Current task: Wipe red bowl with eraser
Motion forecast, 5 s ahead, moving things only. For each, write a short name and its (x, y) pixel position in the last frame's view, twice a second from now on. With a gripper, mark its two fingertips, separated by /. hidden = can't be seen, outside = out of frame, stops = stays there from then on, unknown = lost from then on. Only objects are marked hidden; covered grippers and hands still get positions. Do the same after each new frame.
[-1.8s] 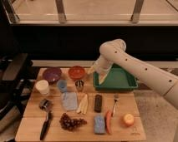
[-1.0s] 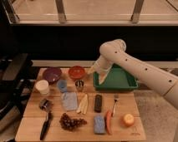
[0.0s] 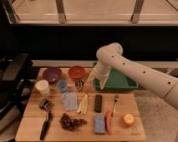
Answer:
black rectangular eraser: (98, 103) (98, 103) (98, 103) (98, 103) (98, 103) (95, 99) (92, 95) (90, 86) (90, 78) (93, 76) (95, 72)
robot's right gripper: (103, 88)/(88, 80) (105, 95)/(91, 89) (108, 98)/(95, 92) (108, 101)/(96, 94) (106, 103)/(94, 97) (98, 102)/(96, 101) (94, 96)/(93, 96) (91, 78)/(90, 78) (91, 75)/(90, 75) (99, 73)/(98, 72) (104, 64)/(103, 63)

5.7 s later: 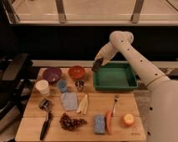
black rectangular eraser: (97, 65) (94, 64) (84, 63) (81, 64) (79, 66) (77, 68) (76, 69) (76, 69) (75, 70) (76, 70) (78, 70)
robot's right gripper: (100, 62)/(99, 61) (96, 61)/(95, 60) (83, 59)/(82, 59) (83, 60)/(82, 59) (80, 62)/(80, 62) (79, 63)/(78, 63) (79, 66)/(78, 66) (81, 66)/(80, 66) (77, 65)/(76, 65) (78, 69)/(77, 68) (83, 68)/(82, 68)

